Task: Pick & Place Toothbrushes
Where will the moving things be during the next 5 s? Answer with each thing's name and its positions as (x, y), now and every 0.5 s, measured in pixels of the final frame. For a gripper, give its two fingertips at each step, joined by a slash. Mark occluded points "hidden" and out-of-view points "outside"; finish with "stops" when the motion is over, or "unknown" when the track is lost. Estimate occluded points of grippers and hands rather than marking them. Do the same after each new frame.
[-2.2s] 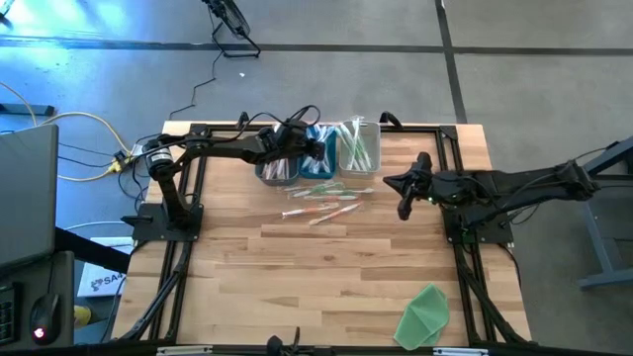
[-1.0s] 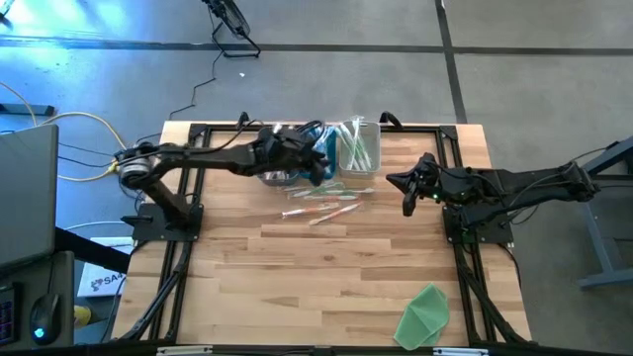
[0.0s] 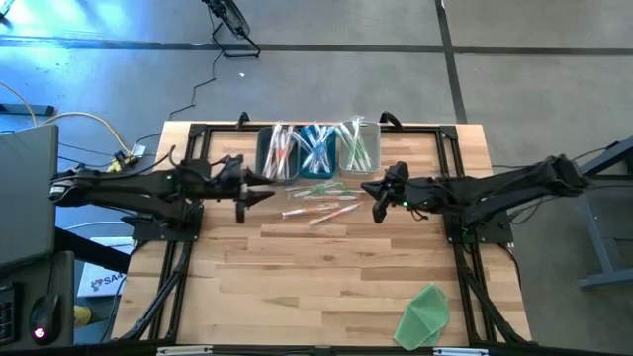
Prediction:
wrapped orange toothbrush: (334, 214) (334, 214) (334, 214) (334, 214) (334, 214) (334, 214) (334, 214) (334, 214) (332, 220) (323, 212) (313, 192)
robot's left gripper: (274, 181)/(275, 191) (247, 176)/(248, 186) (241, 174)/(242, 183) stops
robot's right gripper: (362, 185)/(362, 185) (351, 179)/(351, 179) (340, 186)/(340, 186) (326, 189)/(326, 189) (342, 198)/(342, 198) (343, 212)/(344, 209) (345, 216)/(346, 207) (345, 218)/(345, 212) (345, 221)/(345, 220) (339, 223)/(338, 222) (321, 189)/(321, 188)

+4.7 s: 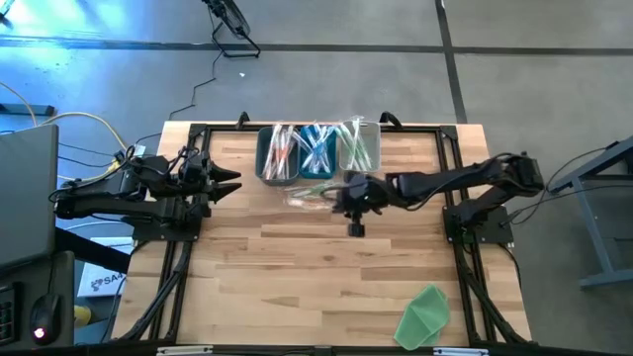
wrapped orange toothbrush: (318, 204) (310, 185) (302, 166) (302, 163) (303, 165) (304, 164) (304, 160) (303, 156) (295, 154) (285, 152) (276, 150)
robot's left gripper: (241, 175)/(242, 184) (243, 171)/(244, 180) (261, 165)/(263, 174) (277, 155)/(277, 165) (293, 155)/(293, 164) (302, 153)/(302, 161) (303, 157)/(303, 158) (300, 147)/(300, 148) (280, 129)/(280, 129) (270, 136)/(270, 136) (273, 142)/(275, 143)
robot's right gripper: (333, 212)/(333, 211) (315, 182)/(315, 181) (313, 173)/(313, 172) (313, 177)/(313, 176) (315, 176)/(315, 175) (316, 176)/(317, 176) (316, 175)/(317, 174) (317, 176)/(320, 169) (345, 163)/(352, 151) (351, 159)/(358, 149) (352, 157)/(359, 148)

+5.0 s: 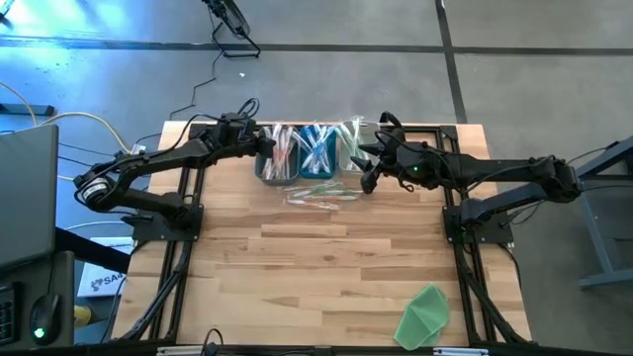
robot's left gripper: (273, 142)/(275, 143) (275, 132)/(282, 134) (271, 138)/(278, 140) (275, 140)/(281, 142) (255, 135)/(260, 141) (232, 144)/(237, 152) (232, 146)/(237, 154) stops
robot's right gripper: (352, 157)/(359, 148) (353, 159)/(361, 149) (354, 161)/(362, 151) (354, 162)/(361, 153) (352, 159)/(359, 150) (338, 169)/(344, 159) (325, 202)/(330, 191) (322, 216)/(326, 205) (325, 211)/(330, 201) (329, 216)/(333, 206) (330, 218)/(331, 214)

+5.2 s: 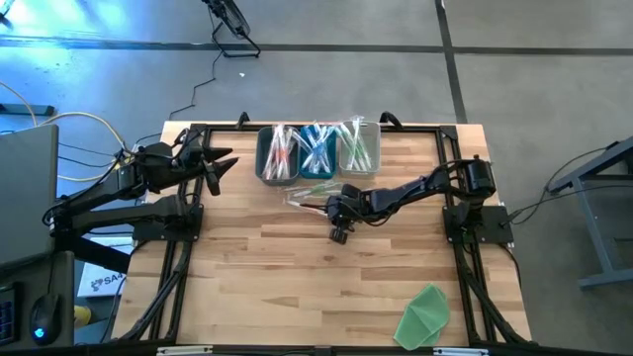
wrapped orange toothbrush: (313, 209) (308, 208) (304, 207) (300, 173) (295, 155) (293, 150) (292, 149) (292, 149) (293, 150) (289, 144) (275, 143)
robot's left gripper: (232, 150)/(237, 158) (232, 153)/(237, 161) (234, 157)/(239, 165) (235, 157)/(239, 164) (253, 152)/(256, 162) (276, 142)/(279, 152) (282, 136)/(283, 145) (289, 140)/(289, 149) (289, 144)/(289, 146) (286, 136)/(286, 137) (270, 132)/(271, 132)
robot's right gripper: (330, 217)/(331, 215) (331, 219)/(331, 218) (329, 222)/(329, 221) (323, 190)/(323, 189) (316, 176)/(316, 175) (312, 172)/(313, 170) (311, 170)/(311, 169) (312, 170)/(313, 169) (312, 171)/(313, 169) (320, 169)/(326, 155) (346, 162)/(356, 149)

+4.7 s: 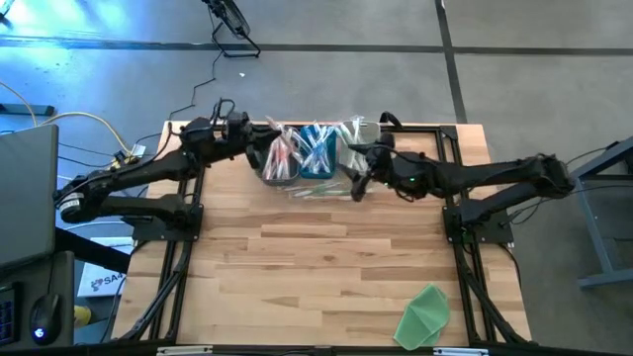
wrapped orange toothbrush: (286, 140) (268, 145) (272, 148) (275, 151) stops
robot's left gripper: (281, 130)/(281, 131) (266, 135)/(267, 136) (267, 144)/(267, 144) (270, 144)/(275, 146) (270, 141)/(277, 145) (261, 144)/(262, 145) (250, 154)/(250, 154) (247, 160)/(247, 161) stops
robot's right gripper: (336, 164)/(347, 148) (345, 165)/(354, 152) (345, 166)/(354, 154) (345, 166)/(354, 154) (345, 174)/(352, 160) (352, 190)/(357, 178) (345, 196)/(348, 185) (338, 216)/(338, 206) (335, 208)/(337, 198) (339, 208)/(340, 198) (340, 218)/(340, 210)

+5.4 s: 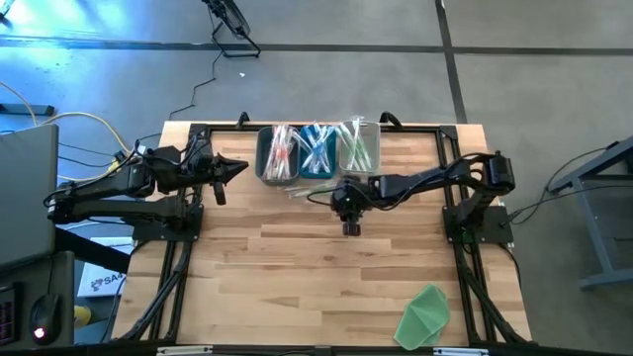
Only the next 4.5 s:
wrapped orange toothbrush: (330, 200) (330, 202) (330, 202) (330, 203) (330, 205) (317, 185) (311, 154) (310, 139) stops
robot's left gripper: (248, 163)/(248, 163) (248, 163)/(248, 163) (248, 164)/(248, 164) (247, 166)/(247, 166) (247, 166)/(247, 166) (243, 155)/(243, 155) (255, 158)/(255, 158) (280, 145)/(280, 145) (288, 132)/(288, 132) (289, 127)/(291, 132)
robot's right gripper: (336, 216)/(336, 209) (339, 208)/(340, 201) (341, 209)/(341, 202) (341, 209)/(341, 205) (341, 208)/(341, 207) (331, 194)/(331, 193) (316, 155)/(316, 154) (318, 147)/(318, 146) stops

